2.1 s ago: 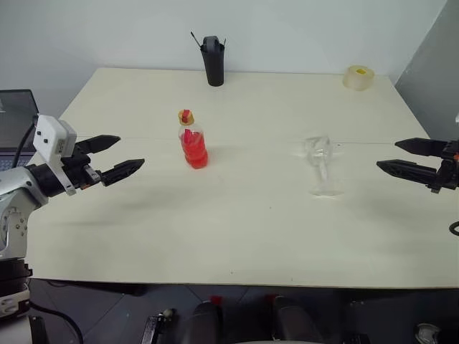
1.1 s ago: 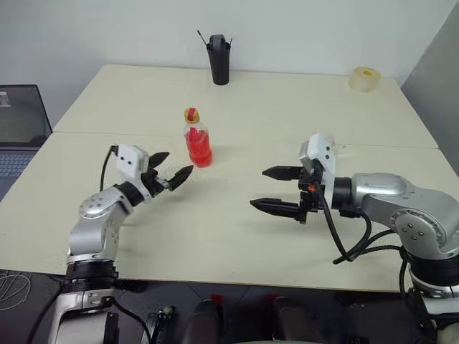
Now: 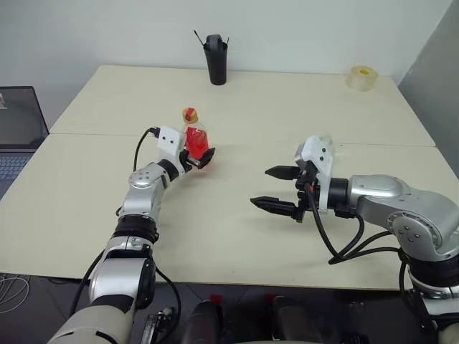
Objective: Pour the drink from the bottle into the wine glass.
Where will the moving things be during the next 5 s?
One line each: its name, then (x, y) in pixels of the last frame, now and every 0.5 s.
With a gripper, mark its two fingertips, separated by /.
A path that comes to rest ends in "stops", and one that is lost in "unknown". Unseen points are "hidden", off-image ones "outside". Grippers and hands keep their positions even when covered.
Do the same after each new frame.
plastic bottle of red drink: (196, 140) (213, 153) (231, 168) (244, 178) (245, 179) (245, 180) (247, 186) (252, 190) (251, 185) (254, 180) (256, 178)
yellow bottle cap with red tape: (189, 114) (209, 126) (230, 142) (245, 152) (245, 153) (245, 153) (248, 158) (253, 162) (253, 157) (257, 152) (259, 150)
left gripper: (192, 137)/(215, 148) (213, 147)/(232, 158) (236, 161)/(250, 173) (251, 170)/(262, 182) (252, 172)/(263, 184) (251, 173)/(262, 185) (255, 177)/(264, 190) (260, 181)/(268, 194) (259, 177)/(267, 188) (261, 171)/(270, 182) (262, 171)/(272, 181)
right gripper: (265, 172)/(250, 200) (263, 159)/(246, 186) (261, 144)/(240, 170) (258, 137)/(234, 158) (253, 143)/(233, 160) (248, 145)/(233, 159) (246, 150)/(239, 163) (254, 151)/(248, 168) (271, 138)/(251, 161) (269, 140)/(247, 152) (270, 140)/(248, 149)

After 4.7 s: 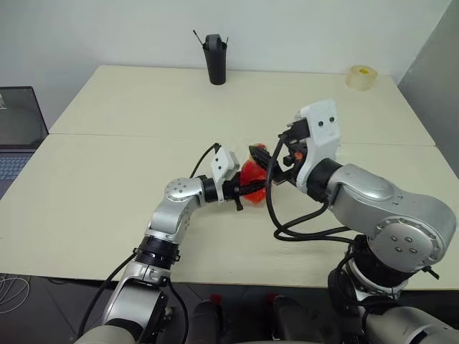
plastic bottle of red drink: (255, 178) (256, 178) (261, 181) (265, 183) (264, 182) (266, 182) (266, 181) (264, 179) (261, 176) stops
yellow bottle cap with red tape: (258, 150) (259, 150) (265, 154) (269, 158) (268, 156) (269, 155) (270, 154) (268, 152) (265, 148) stops
left gripper: (262, 171)/(271, 181) (262, 171)/(272, 181) (268, 173)/(277, 184) (272, 175)/(280, 186) (271, 174)/(280, 186) (272, 174)/(282, 185) (273, 173)/(282, 185) (270, 171)/(280, 183) (267, 168)/(276, 180) stops
right gripper: (268, 140)/(249, 147) (272, 140)/(247, 150) (268, 146)/(256, 158) (263, 150)/(263, 164) (270, 118)/(263, 150) (277, 133)/(257, 159) (278, 138)/(251, 158) (290, 135)/(264, 154) (292, 141)/(269, 166) (265, 134)/(244, 158) (270, 131)/(248, 151)

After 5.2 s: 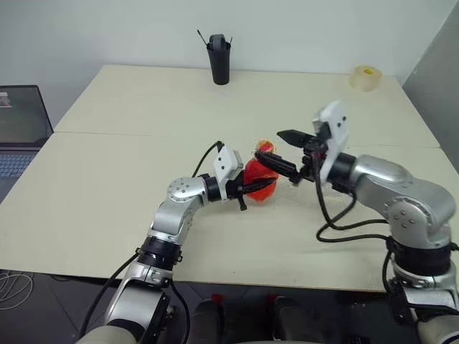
yellow bottle cap with red tape: (265, 148) (264, 149) (263, 149) (262, 151) (262, 149) (262, 148) (265, 145) (271, 143) (276, 141) (275, 144) (271, 150)
right gripper: (276, 133)/(254, 153) (284, 140)/(261, 160) (276, 139)/(251, 158) (265, 143)/(238, 161) (271, 140)/(242, 152) (270, 139)/(245, 148) (263, 140)/(250, 147) (260, 137)/(257, 151) (263, 136)/(263, 149) (263, 139)/(261, 153) (268, 125)/(260, 151)

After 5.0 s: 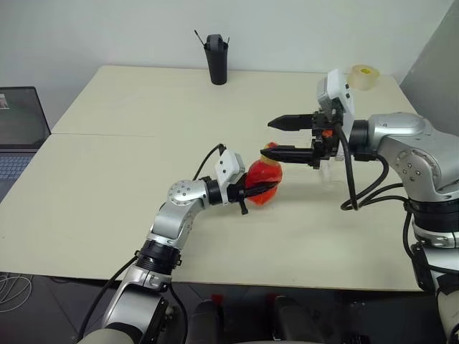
plastic bottle of red drink: (264, 178) (263, 178) (264, 168) (265, 164) (264, 165) (266, 167) (269, 170) (268, 172) (270, 171) (272, 170) (257, 159)
yellow bottle cap with red tape: (271, 150) (270, 150) (269, 137) (270, 134) (270, 135) (273, 136) (282, 129) (311, 132) (365, 178) (406, 215) (407, 216)
left gripper: (270, 171)/(279, 182) (268, 170)/(278, 181) (269, 158)/(280, 168) (270, 156)/(280, 166) (269, 156)/(280, 166) (271, 158)/(281, 169) (273, 162)/(283, 173) (272, 164)/(282, 174) (274, 163)/(284, 173) (276, 162)/(286, 173) (260, 153)/(273, 162)
right gripper: (268, 125)/(260, 151) (275, 110)/(263, 145) (276, 108)/(245, 133) (281, 117)/(247, 128) (279, 125)/(254, 132) (275, 128)/(262, 135) (280, 120)/(272, 131) (308, 124)/(302, 133) (366, 170)/(357, 174) (416, 206)/(396, 207) (396, 158)/(359, 169)

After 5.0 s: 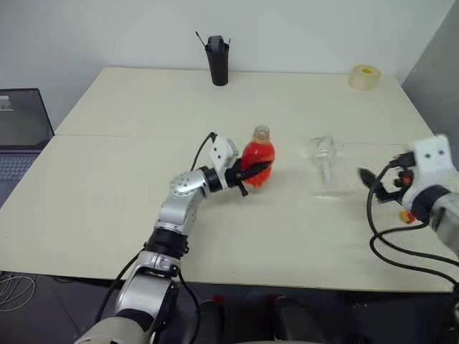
plastic bottle of red drink: (257, 159) (199, 133) (168, 142) (147, 147) (138, 148) (136, 149) (136, 149) (138, 148) (139, 147) (140, 147) (136, 149)
left gripper: (260, 153)/(273, 162) (191, 130)/(211, 131) (157, 137)/(178, 137) (136, 143)/(156, 141) (128, 145)/(148, 143) (118, 149)/(151, 149) (118, 156)/(153, 156) (122, 168)/(156, 169) (127, 181)/(160, 182) (202, 170)/(226, 190) (237, 168)/(254, 196)
right gripper: (396, 158)/(359, 169) (270, 164)/(252, 194) (245, 169)/(228, 200) (238, 171)/(223, 201) (238, 171)/(223, 201) (239, 168)/(224, 199) (238, 168)/(223, 199) (240, 169)/(226, 200) (241, 171)/(229, 202) (294, 135)/(273, 155) (336, 134)/(310, 138)

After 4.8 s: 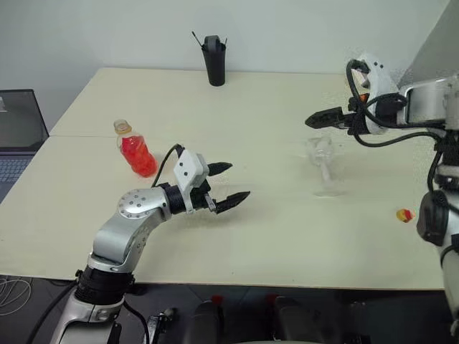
clear wine glass: (323, 163) (324, 163) (324, 163) (325, 163) (294, 149) (262, 136) (236, 129) (240, 136) (243, 143) stops
left gripper: (233, 165)/(251, 192) (244, 172)/(258, 202) (254, 181)/(270, 212) (251, 188)/(269, 218) (236, 183)/(253, 213) (220, 178)/(237, 208) (202, 176)/(219, 205) (201, 173)/(217, 203) (200, 171)/(215, 200) stops
right gripper: (331, 113)/(305, 123) (343, 166)/(317, 162) (348, 176)/(322, 176) (336, 176)/(315, 178) (302, 165)/(286, 167) (269, 154)/(257, 156) (240, 150)/(232, 152) (243, 154)/(234, 156) (246, 159)/(236, 160) (248, 159)/(235, 162) (255, 165)/(233, 176)

